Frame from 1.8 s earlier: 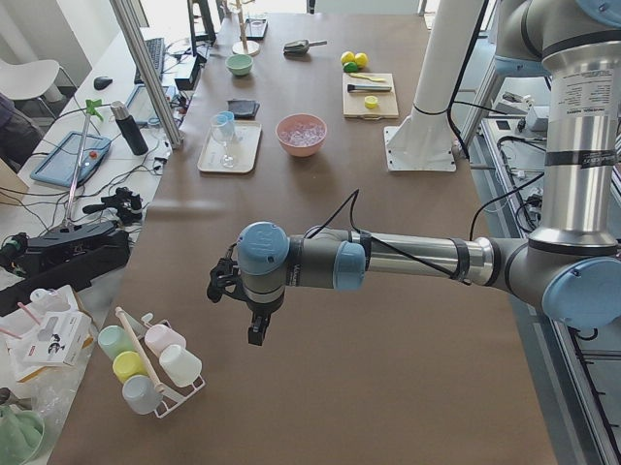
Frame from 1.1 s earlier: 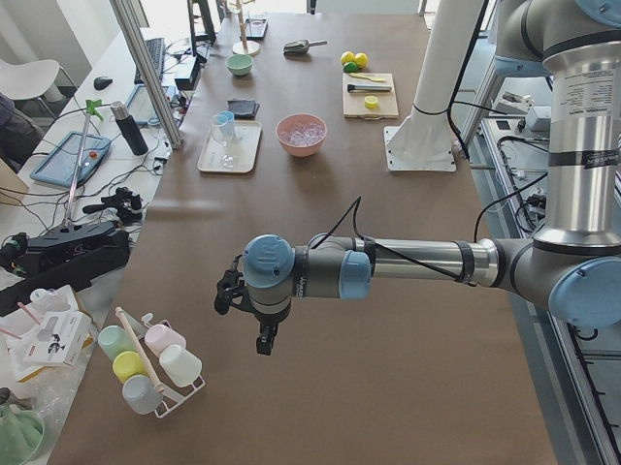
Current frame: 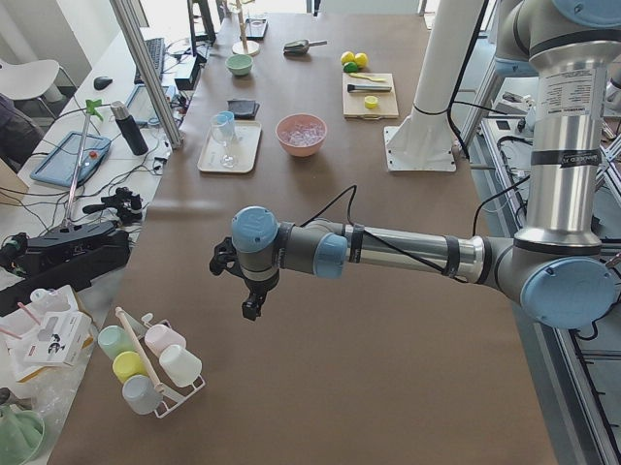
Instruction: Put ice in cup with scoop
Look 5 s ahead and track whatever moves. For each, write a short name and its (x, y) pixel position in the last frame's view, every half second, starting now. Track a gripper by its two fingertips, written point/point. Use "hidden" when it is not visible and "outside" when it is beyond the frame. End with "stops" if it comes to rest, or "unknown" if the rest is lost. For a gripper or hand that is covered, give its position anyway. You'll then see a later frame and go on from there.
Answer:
left gripper: (248, 320)/(254, 314) (253, 267)/(259, 264) (258, 219)/(265, 218) (270, 204)/(277, 204) (277, 193)/(284, 193) (277, 187)/(285, 187) (280, 182)/(287, 180) (283, 176)/(291, 174) (287, 171)/(295, 168) (289, 164)/(296, 160) (291, 157)/(295, 151)
right gripper: (315, 16)/(315, 13) (315, 27)/(316, 23) (316, 38)/(318, 34) (319, 44)/(321, 40) (321, 48)/(322, 43) (322, 48)/(323, 44) (320, 47)/(321, 43) (317, 44)/(318, 40) (314, 42)/(315, 38) stops

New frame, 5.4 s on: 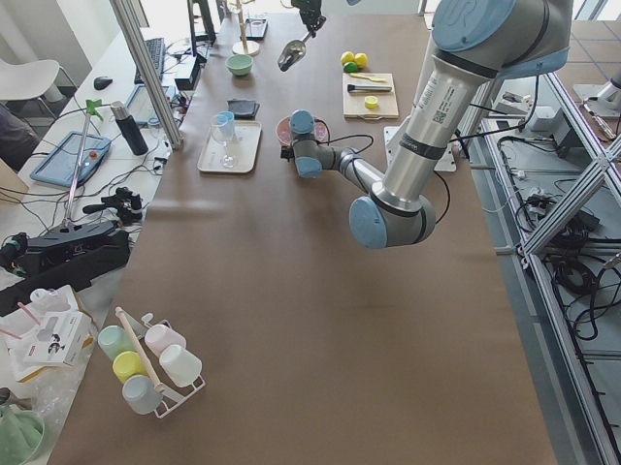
metal scoop: (293, 53) (303, 67) (302, 77) (300, 88) (299, 94) (300, 96) (302, 98) (301, 107) (300, 112) stops
right gripper: (312, 38)/(315, 35) (317, 44)/(321, 43) (312, 53)/(316, 52) (307, 61)/(311, 61) (303, 69)/(308, 69) (302, 75)/(307, 75) (301, 81)/(306, 81) (301, 91)/(306, 91) (301, 95)/(306, 95) stops

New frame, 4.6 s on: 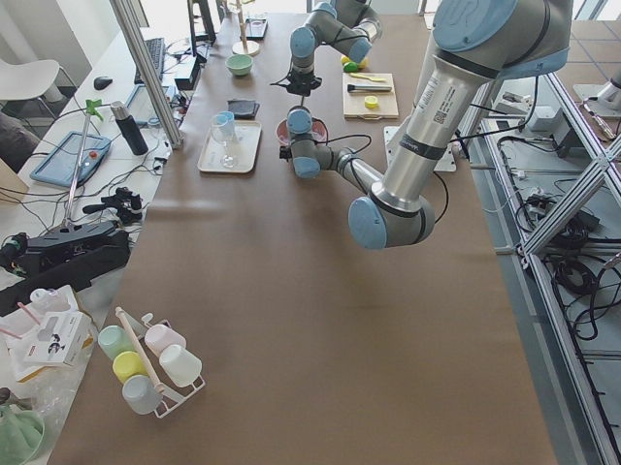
metal scoop: (300, 115) (302, 115) (304, 115) (305, 115) (302, 116) (301, 115) (299, 113) (298, 111) (286, 102) (273, 94) (258, 95)
right gripper: (301, 97)/(306, 97) (304, 96)/(309, 97) (308, 96)/(312, 97) (310, 97)/(314, 98) (309, 99)/(314, 100) (309, 100)/(314, 101) (309, 99)/(314, 100) (310, 99)/(314, 100) (303, 91)/(307, 92) (296, 83)/(298, 85) (283, 85)/(286, 87)

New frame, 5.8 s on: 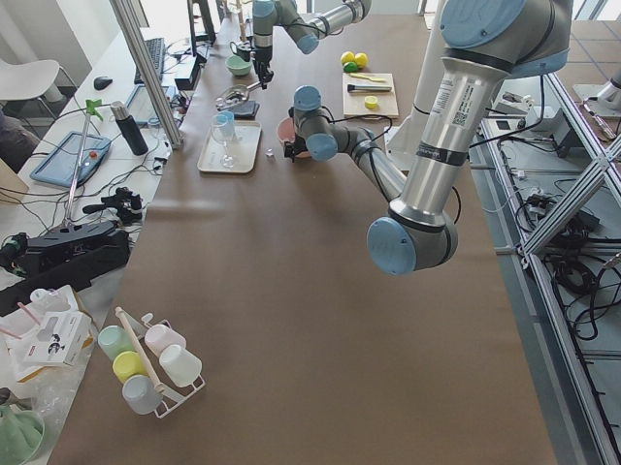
metal scoop: (235, 96) (240, 95) (239, 94) (239, 94) (239, 93) (240, 92) (244, 85) (256, 68) (269, 51) (277, 48) (285, 46)
left gripper: (292, 161)/(295, 155) (282, 172)/(289, 175) (257, 211)/(265, 211) (248, 267)/(254, 264) (250, 334)/(254, 327) (256, 356)/(260, 348) (262, 355)/(265, 347) (260, 349)/(263, 341) (259, 343)/(262, 336) stops
right gripper: (263, 87)/(266, 89) (267, 81)/(269, 83) (265, 78)/(268, 80) (264, 76)/(267, 78) (263, 74)/(266, 76) (262, 72)/(265, 74) (267, 67)/(270, 69) (282, 57)/(284, 59) (298, 46)/(299, 49) (304, 45)/(305, 48) (310, 45)/(311, 48)

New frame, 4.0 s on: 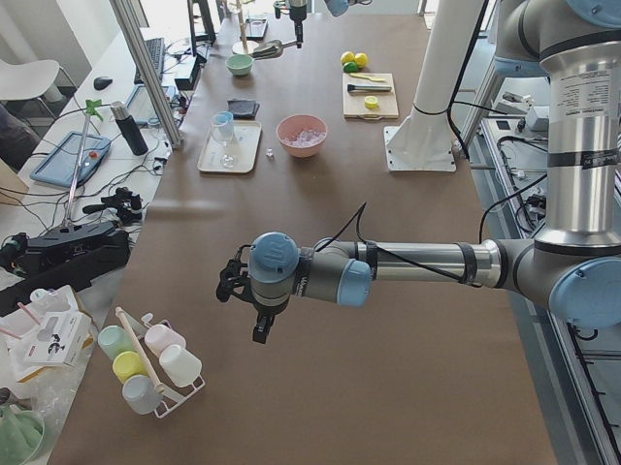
metal scoop: (270, 49) (278, 48) (286, 46) (294, 45) (295, 48) stops
left gripper: (259, 343)/(262, 335) (259, 343)/(262, 335) (259, 343)/(262, 335) (259, 343)/(262, 335) (259, 343)/(262, 335) (259, 343)/(262, 335) (259, 341)/(262, 333) (258, 339)/(261, 331) (254, 333)/(257, 325) stops
right gripper: (299, 46)/(300, 48) (305, 45)/(306, 48) (311, 45)/(312, 48) (316, 45)/(317, 48) (317, 46)/(318, 49) (318, 48)/(319, 51) (318, 34)/(319, 38) (318, 19)/(319, 22) (321, 12)/(322, 16) (323, 7)/(324, 10) (323, 7)/(324, 10)

